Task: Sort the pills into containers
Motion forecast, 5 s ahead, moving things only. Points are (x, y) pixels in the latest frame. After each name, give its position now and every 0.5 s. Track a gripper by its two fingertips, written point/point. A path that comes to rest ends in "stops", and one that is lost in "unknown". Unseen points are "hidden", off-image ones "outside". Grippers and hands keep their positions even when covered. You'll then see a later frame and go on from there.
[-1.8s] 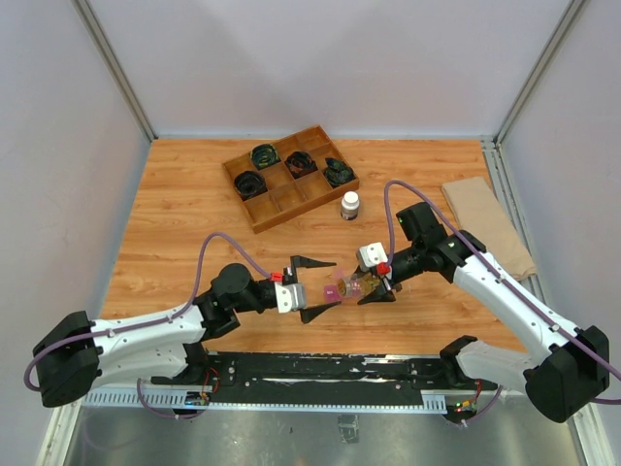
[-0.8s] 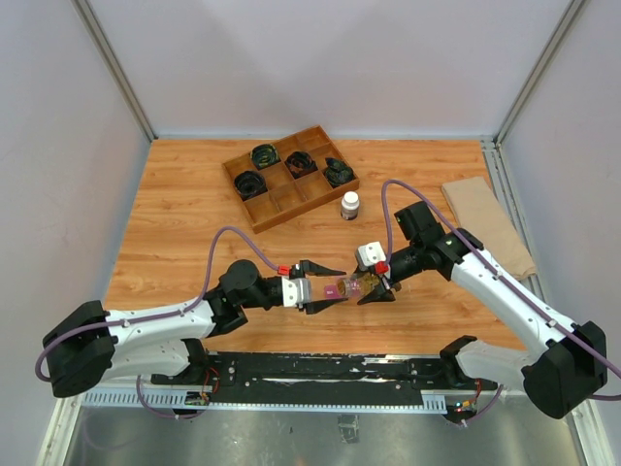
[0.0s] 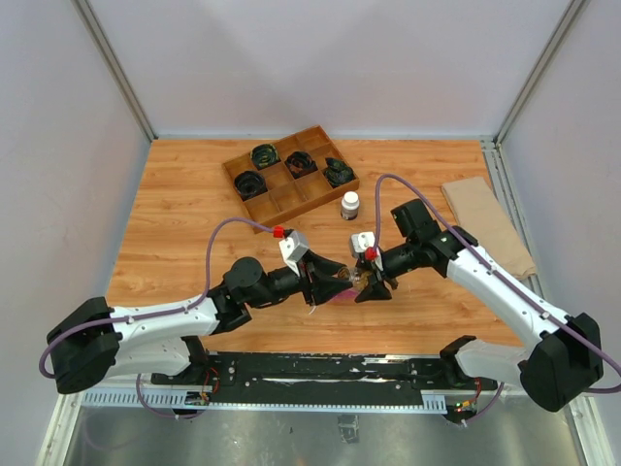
robot's left gripper: (346, 269)/(352, 281) (340, 265)/(347, 272) (340, 265)/(347, 267) (328, 260)/(342, 262) (304, 262)/(321, 285) (323, 261)/(334, 303) (340, 254)/(347, 294) (347, 261)/(350, 289) (348, 267)/(350, 286) (344, 267)/(349, 281) (341, 267)/(349, 272)

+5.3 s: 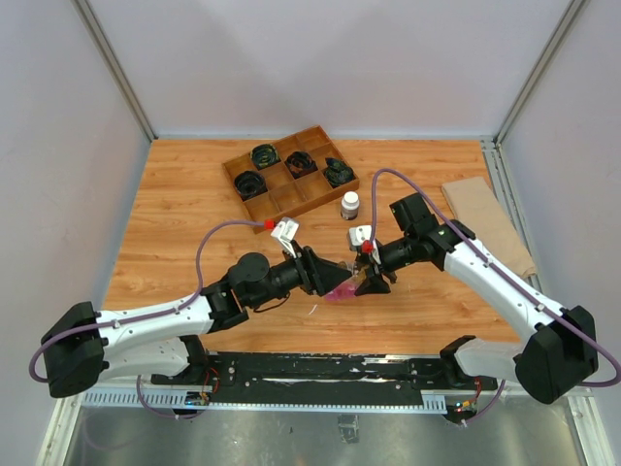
robot's left gripper: (338, 265)/(351, 271) (318, 261)/(334, 291) (336, 261)/(343, 302) (342, 262)/(347, 295) (347, 264)/(352, 291) (349, 269)/(352, 286) (345, 265)/(352, 275) (341, 263)/(350, 263) (318, 258)/(337, 264) (319, 262)/(331, 302) (345, 256)/(350, 289)

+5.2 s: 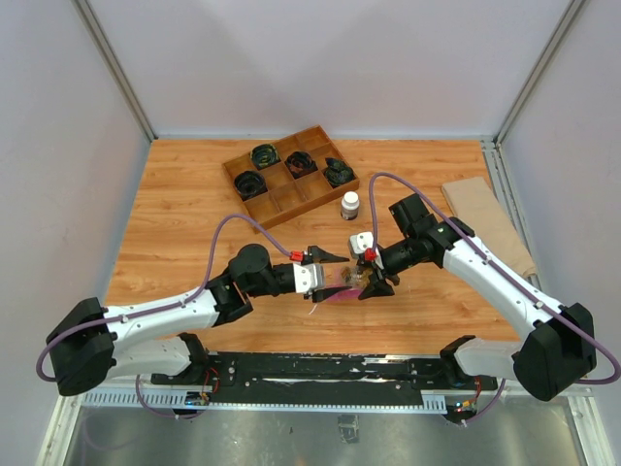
robot's left gripper: (349, 261)/(352, 286) (349, 266)/(351, 288) (350, 267)/(352, 286) (347, 265)/(352, 279) (340, 266)/(347, 270) (326, 258)/(340, 271) (315, 263)/(328, 302) (339, 252)/(347, 291) (347, 265)/(350, 288) (349, 272)/(351, 289) (345, 273)/(353, 280)

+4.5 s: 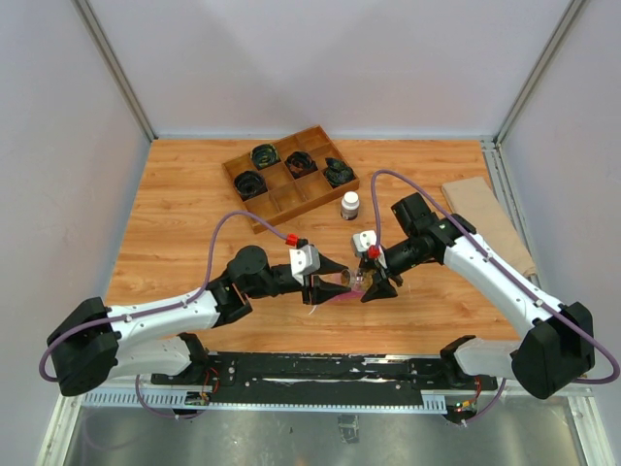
robot's left gripper: (348, 272)/(351, 288) (345, 272)/(353, 280) (328, 262)/(345, 286) (329, 267)/(339, 308) (346, 261)/(352, 295) (349, 271)/(351, 287) (348, 273)/(353, 288) (345, 271)/(356, 286) (331, 270)/(346, 303) (335, 257)/(342, 299) (347, 264)/(349, 294)

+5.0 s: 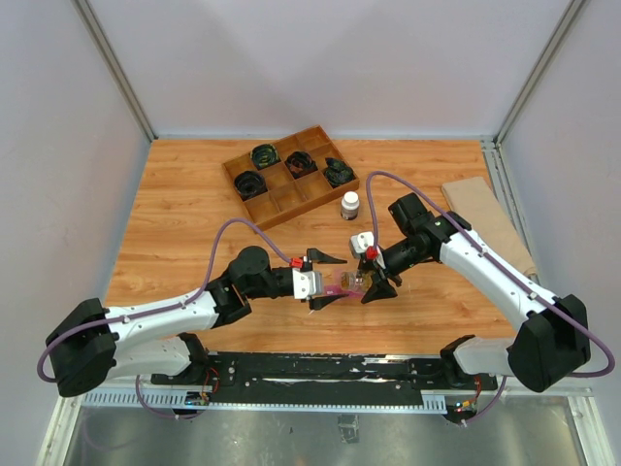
clear glass pill bottle: (365, 282) (365, 282) (365, 282) (364, 279) (361, 275) (360, 271) (361, 270) (363, 272) (364, 272) (381, 228) (405, 183)
small round bottle cap: (345, 281) (345, 281) (345, 281) (344, 278) (342, 273) (342, 270) (342, 268) (317, 260) (265, 260) (258, 264) (252, 267)
robot's left gripper: (347, 263)/(349, 294) (347, 268)/(349, 292) (349, 272)/(350, 291) (345, 271)/(349, 287) (340, 268)/(347, 276) (338, 267)/(347, 270) (338, 267)/(346, 266) (326, 255)/(335, 254) (259, 260)/(271, 255) (242, 269)/(261, 255) (242, 250)/(263, 234)
robot's right gripper: (361, 300)/(354, 281) (362, 300)/(355, 282) (362, 301)/(355, 282) (360, 299)/(354, 280) (357, 294)/(351, 276) (356, 291)/(350, 273) (358, 291)/(352, 272) (359, 294)/(354, 275) (360, 292)/(355, 273) (363, 287)/(359, 268) (393, 186)/(402, 169)

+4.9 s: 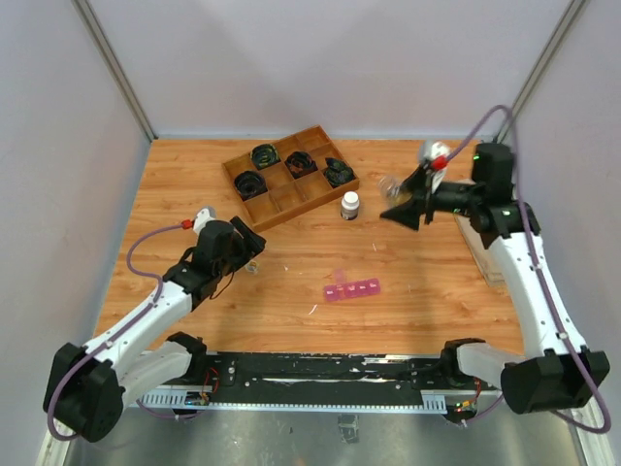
clear glass pill bottle: (396, 192) (444, 140) (443, 144) (408, 207) (379, 259) (368, 273) (366, 278) (363, 281) stops
robot's left gripper: (241, 255)/(262, 238) (261, 240)/(282, 233) (284, 234)/(299, 249) (265, 228)/(287, 243) (259, 233)/(286, 246) (258, 240)/(286, 252) stops
robot's right gripper: (380, 214)/(385, 195) (418, 144)/(427, 124) (424, 146)/(430, 127) (387, 226)/(390, 204) (370, 280)/(368, 260) (367, 289)/(365, 270) (366, 293)/(363, 275) (367, 296)/(363, 279) stops

